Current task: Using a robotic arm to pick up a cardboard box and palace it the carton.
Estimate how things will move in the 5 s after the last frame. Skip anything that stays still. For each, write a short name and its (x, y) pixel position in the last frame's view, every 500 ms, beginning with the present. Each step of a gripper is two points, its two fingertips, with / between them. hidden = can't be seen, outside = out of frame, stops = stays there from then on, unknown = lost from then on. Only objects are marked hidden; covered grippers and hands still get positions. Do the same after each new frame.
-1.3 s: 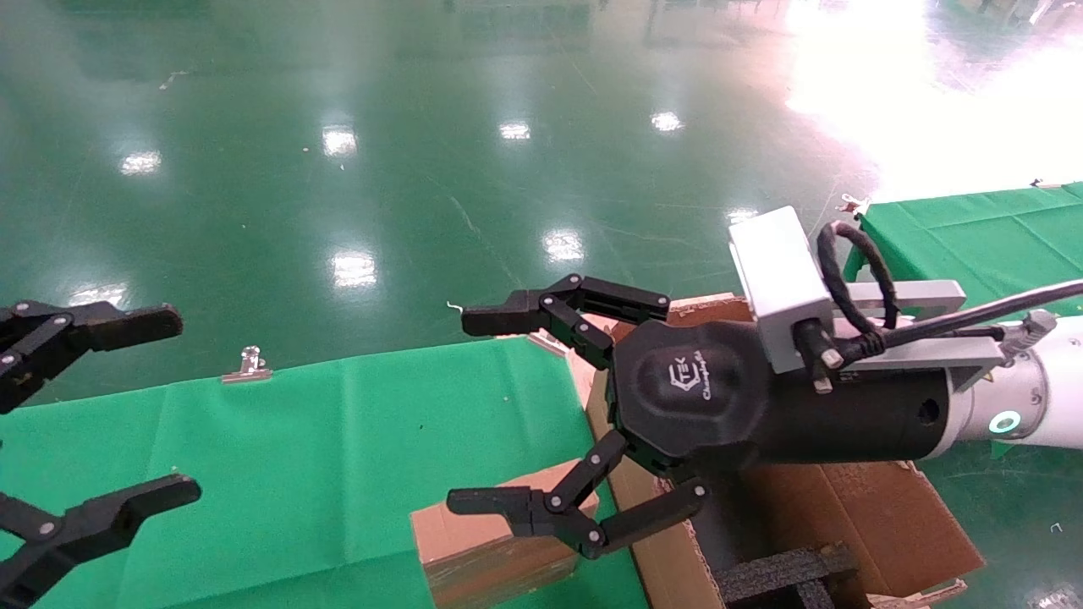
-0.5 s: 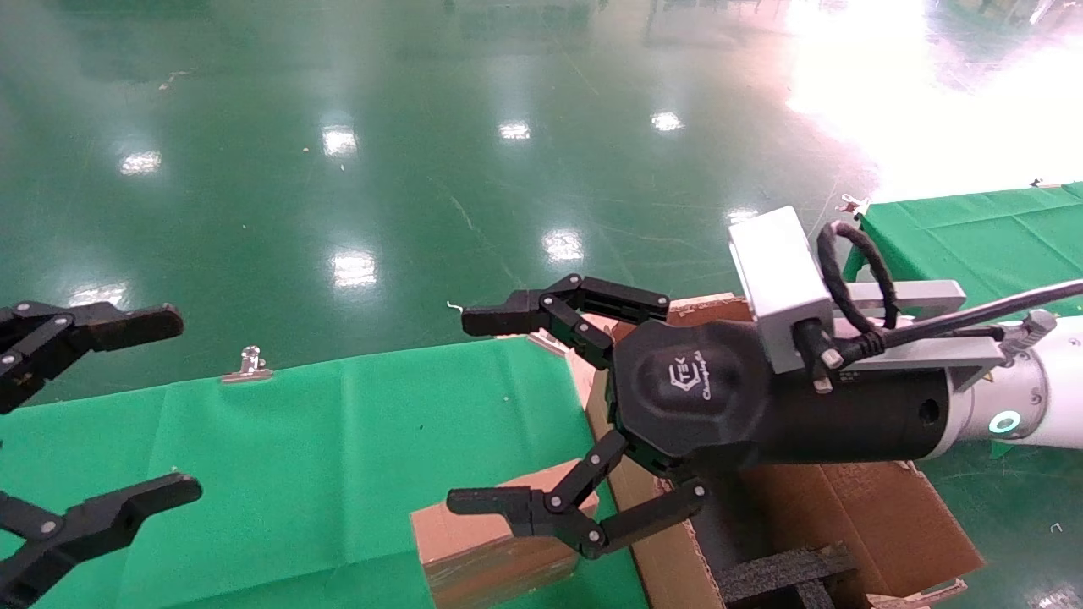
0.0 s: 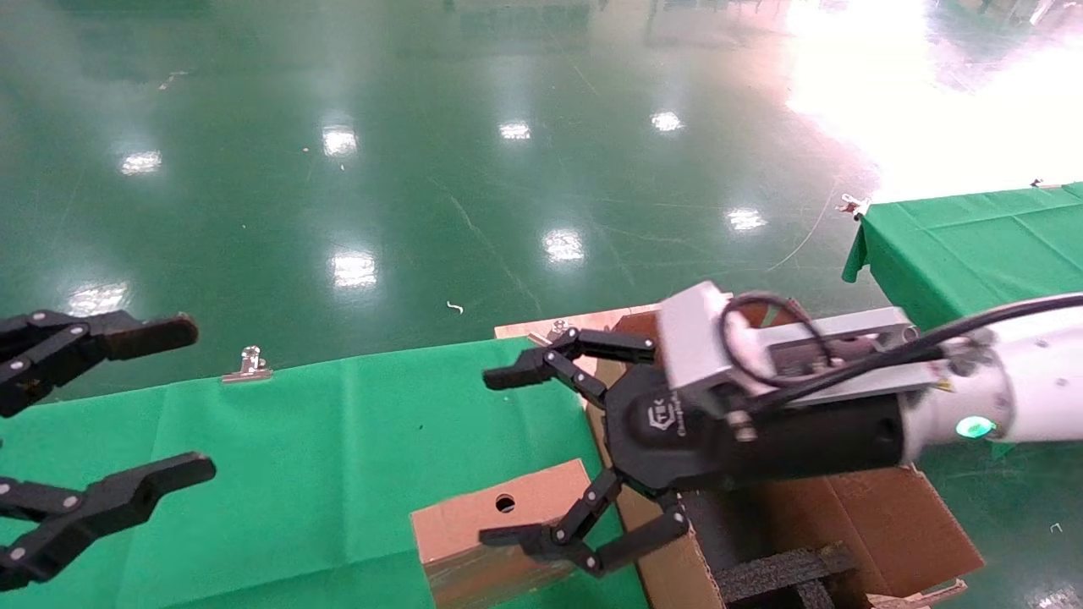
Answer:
small brown cardboard box: (504, 538) (504, 538) (504, 538) (504, 538) (504, 538) (504, 535) (505, 420) (588, 293) (713, 307) (806, 375) (810, 399)
robot's left gripper: (110, 474)/(91, 338) (128, 440)/(115, 357) (134, 407)/(130, 382) (134, 403)/(131, 386) (132, 425)/(122, 367) (117, 463)/(99, 343) (102, 483)/(82, 334) stops
robot's right gripper: (490, 517)/(490, 395) (516, 548)/(504, 452) (530, 542)/(505, 462) (540, 542)/(509, 468) (537, 539)/(509, 473) (527, 529)/(511, 489) (521, 446)/(514, 423) (599, 261)/(596, 237) (781, 292)/(782, 269) (840, 359)/(843, 338) (834, 384)/(844, 369)

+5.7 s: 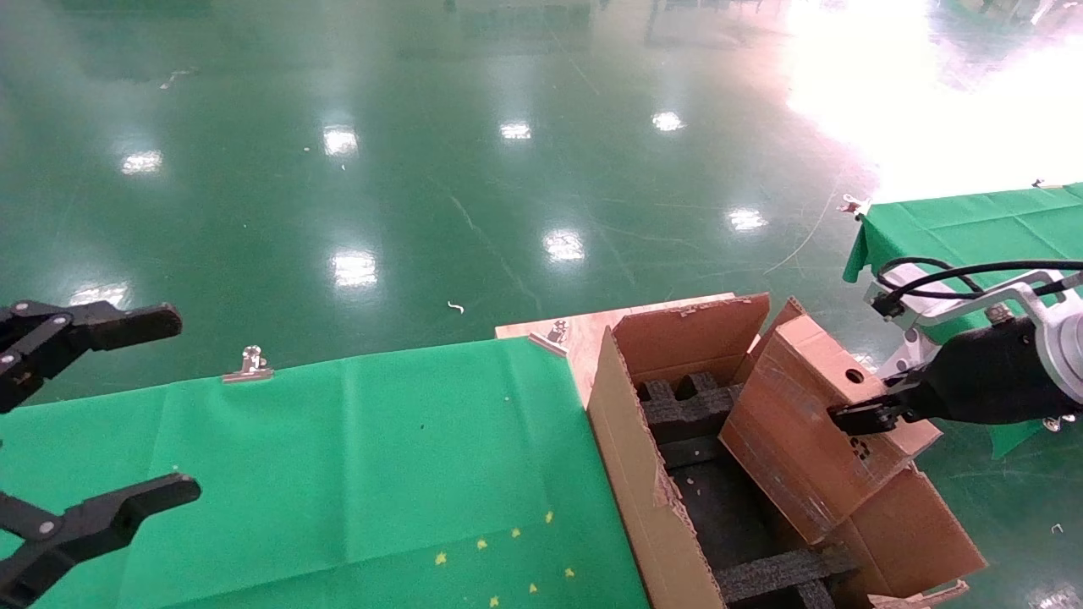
small brown cardboard box: (826, 426) (824, 411) (830, 429) (826, 440) (819, 448) (812, 457) (804, 470) (797, 479) (793, 477) (782, 476) (770, 492)
robot's right gripper: (838, 411)/(852, 402) (834, 401)/(850, 395) (833, 412)/(850, 407) (830, 420)/(847, 415) (823, 441)/(839, 437) (812, 452)/(828, 448) (801, 471)/(816, 467) (791, 483)/(804, 479) (789, 482)/(805, 478) (786, 461)/(819, 453) (734, 350)/(786, 338)

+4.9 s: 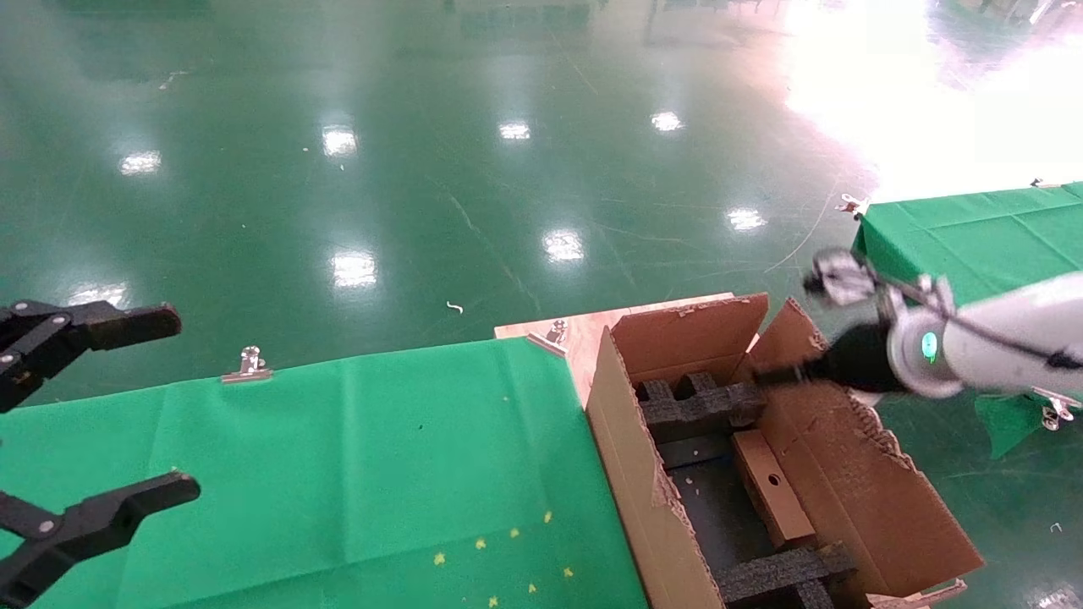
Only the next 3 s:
robot's right gripper: (754, 380)/(803, 368) (672, 257)/(728, 246) (643, 278)/(698, 262) (576, 337)/(622, 306) (513, 392)/(548, 336) (473, 439)/(491, 342) (476, 470)/(481, 325)

